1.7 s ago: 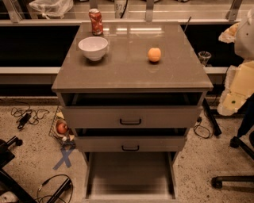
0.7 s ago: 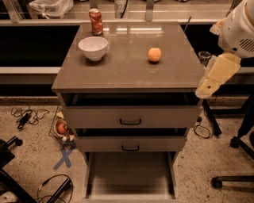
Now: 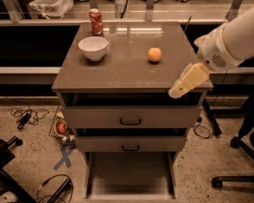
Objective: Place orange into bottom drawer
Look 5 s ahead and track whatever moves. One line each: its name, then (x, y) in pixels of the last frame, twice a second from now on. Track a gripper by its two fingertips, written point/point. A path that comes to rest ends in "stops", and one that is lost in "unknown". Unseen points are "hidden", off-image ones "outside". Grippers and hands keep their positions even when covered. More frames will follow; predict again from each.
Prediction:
robot gripper: (172, 94)/(196, 42) (152, 99)/(181, 57) (146, 94)/(179, 59) (147, 85)/(182, 55) (147, 76)/(185, 52) (143, 62)/(178, 41) (141, 53)/(174, 37) (141, 50)/(171, 39) (140, 50)/(170, 41) (140, 56)/(166, 46) (143, 57)/(161, 48)

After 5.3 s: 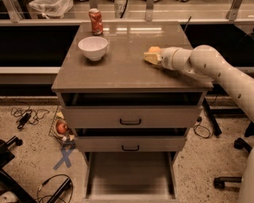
orange: (155, 53) (154, 50) (158, 36) (166, 27) (172, 32) (178, 65) (189, 98) (184, 103) (173, 123) (173, 142) (172, 149)
robot gripper: (145, 56)/(158, 49) (144, 53)/(158, 46) (148, 39)/(162, 32) (155, 32)/(168, 23) (160, 38)/(174, 27) (166, 70)/(180, 59) (176, 102)/(189, 92) (172, 108)/(184, 97) (164, 129)/(171, 116) (164, 148)/(169, 136) (164, 154)/(167, 143)

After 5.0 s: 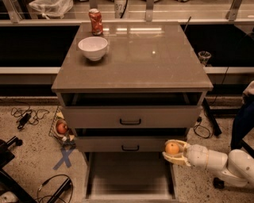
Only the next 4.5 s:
orange: (172, 149) (160, 157) (144, 169) (135, 172) (126, 174) (119, 177) (115, 178) (114, 179) (110, 179) (108, 179)
robot gripper: (164, 154)/(167, 143) (152, 162)/(155, 151) (139, 174)/(140, 163) (129, 177)/(131, 167) (121, 180)/(123, 170) (114, 182)/(116, 172) (110, 184)/(113, 174) (110, 186)/(113, 173) (110, 192)/(116, 170) (110, 195)/(117, 168)

